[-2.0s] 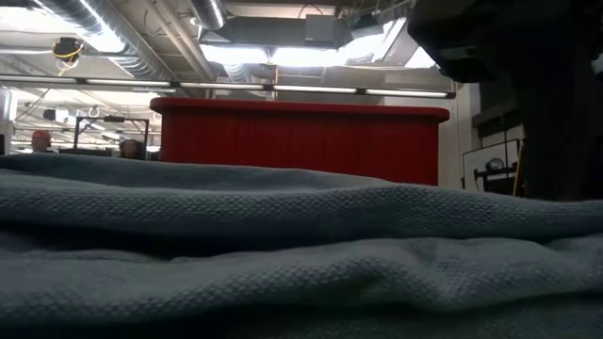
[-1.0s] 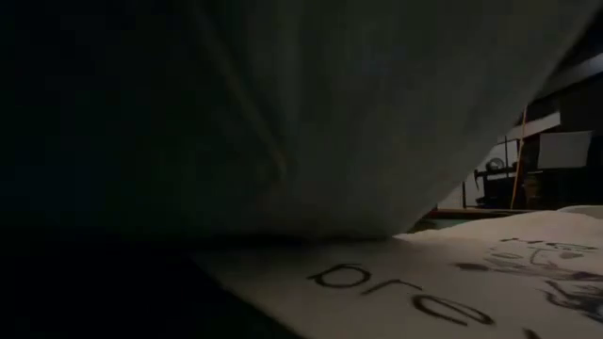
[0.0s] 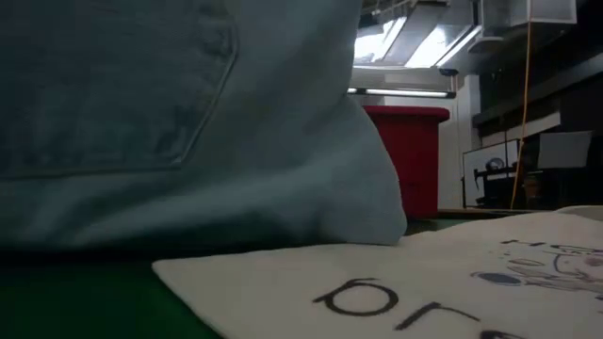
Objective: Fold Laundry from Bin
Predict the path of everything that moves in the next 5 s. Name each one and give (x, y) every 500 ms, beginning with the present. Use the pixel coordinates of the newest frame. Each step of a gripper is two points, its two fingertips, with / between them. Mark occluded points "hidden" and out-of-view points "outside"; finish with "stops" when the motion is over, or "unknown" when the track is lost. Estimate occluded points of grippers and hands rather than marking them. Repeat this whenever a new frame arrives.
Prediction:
light blue jeans: (188, 127) (174, 130) (160, 153) (151, 173) (150, 183) (148, 187) (147, 191) (148, 194) (152, 196) (155, 199) (175, 201)
left gripper: outside outside outside outside (3, 151)/(8, 149) (10, 161)/(17, 160) (18, 171)/(27, 170) (33, 182)/(42, 181) (53, 193)/(63, 192) (74, 203)/(83, 202) (52, 155)/(62, 154)
right gripper: outside (296, 32)/(302, 33) (273, 90)/(280, 91) (255, 135)/(262, 136) (247, 154)/(255, 155) (246, 163)/(254, 164) (245, 172)/(253, 173) (251, 179)/(260, 180) (262, 186)/(272, 187) (273, 193)/(285, 193) (268, 176)/(280, 176)

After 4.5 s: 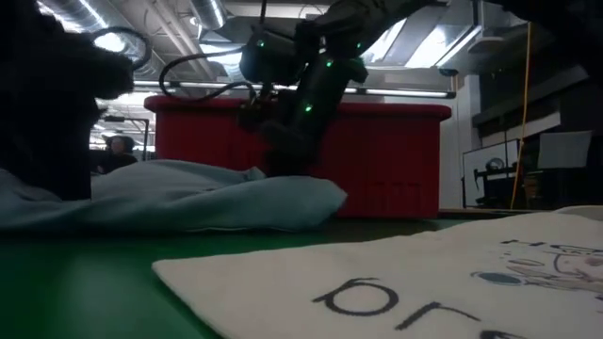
light blue jeans: (155, 199) (175, 201) (195, 203) (203, 204) (203, 204) (203, 204) (203, 205) (199, 203) (184, 186) (160, 174) (160, 199)
left gripper: (74, 203)/(83, 202) (52, 155)/(62, 154) (30, 107)/(41, 105) (22, 114)/(35, 113) (26, 132)/(43, 133) (24, 179)/(40, 177) (28, 186)/(41, 185) (38, 172)/(50, 170) (48, 127)/(58, 126) (46, 115)/(56, 114) (15, 180)/(27, 179)
right gripper: (273, 193)/(285, 193) (268, 176)/(280, 176) (263, 159)/(276, 159) (266, 164)/(278, 165) (273, 177)/(285, 182) (279, 186)/(289, 190) (285, 190)/(292, 192) (281, 181)/(289, 183) (267, 152)/(275, 153) (234, 126)/(242, 129) (234, 187)/(244, 188)

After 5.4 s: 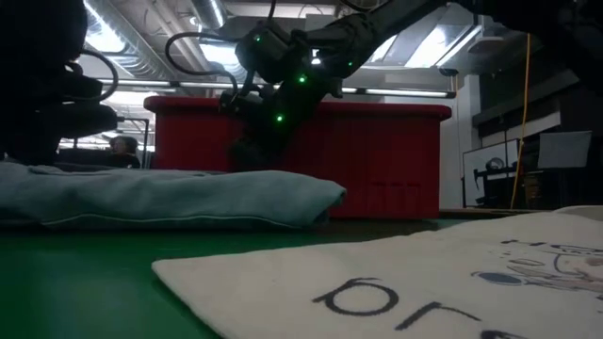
light blue jeans: (160, 199) (160, 198) (160, 198) (160, 198) (162, 201) (188, 203) (207, 203) (207, 204) (204, 204) (203, 204) (190, 200)
left gripper: (23, 183)/(40, 181) (43, 154)/(61, 153) (63, 125)/(82, 124) (75, 129)/(87, 128) (67, 183)/(78, 180) (27, 130)/(41, 127) (57, 96)/(71, 78) (112, 134)/(127, 117) (105, 183)/(120, 174) (109, 192)/(124, 186) (113, 188)/(129, 183)
right gripper: (236, 188)/(247, 189) (250, 175)/(260, 174) (264, 163)/(273, 159) (278, 177)/(289, 174) (288, 194)/(299, 194) (308, 162)/(320, 162) (302, 126)/(314, 127) (285, 164)/(295, 164) (289, 198)/(300, 198) (292, 196)/(300, 196) (258, 165)/(265, 166)

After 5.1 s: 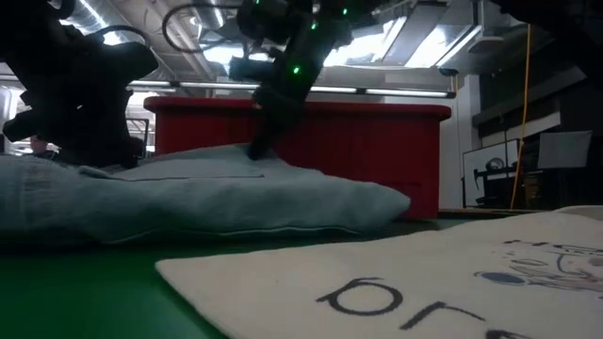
left gripper: (113, 186)/(130, 182) (113, 185)/(130, 179) (129, 123)/(143, 115) (158, 102)/(174, 86) (138, 177)/(148, 169) (122, 203)/(135, 200) (98, 166)/(108, 160) (138, 136)/(152, 117) (169, 139)/(183, 125) (200, 143)/(214, 133) (206, 144)/(220, 135)
right gripper: (250, 157)/(256, 159) (256, 172)/(263, 173) (268, 144)/(273, 138) (280, 126)/(288, 122) (314, 193)/(332, 192) (312, 209)/(326, 212) (295, 141)/(303, 140) outside outside (332, 144)/(347, 149) (337, 151)/(353, 154)

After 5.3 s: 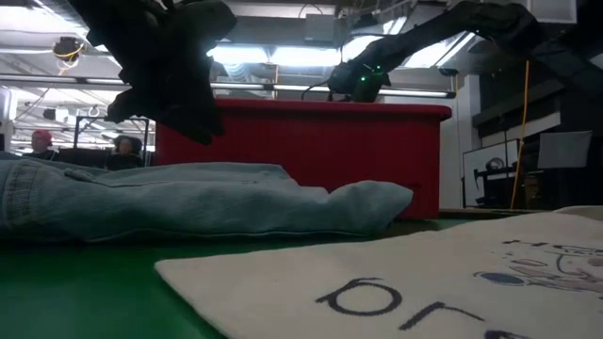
black Puma underwear: hidden hidden hidden hidden (327, 130) (311, 85) (332, 55) (339, 36) (318, 21) (334, 24) (320, 21)
left gripper: (206, 144)/(220, 135) (206, 144)/(220, 135) (206, 144)/(220, 135) (206, 144)/(220, 135) (208, 141)/(223, 131) (219, 126)/(235, 116) (246, 103)/(259, 92) (316, 28)/(318, 14) outside outside outside
right gripper: (341, 156)/(358, 158) (345, 156)/(360, 158) (329, 165)/(338, 167) (333, 145)/(340, 146) (323, 82)/(329, 83) (305, 27)/(311, 30) outside outside outside outside outside

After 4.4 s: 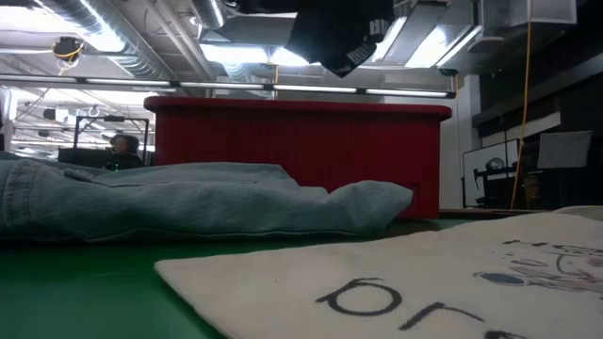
black Puma underwear: (337, 24) (323, 21) (313, 18) (304, 15) (295, 10) (297, 11) (299, 12) (301, 15) (306, 22) (316, 39) (321, 47)

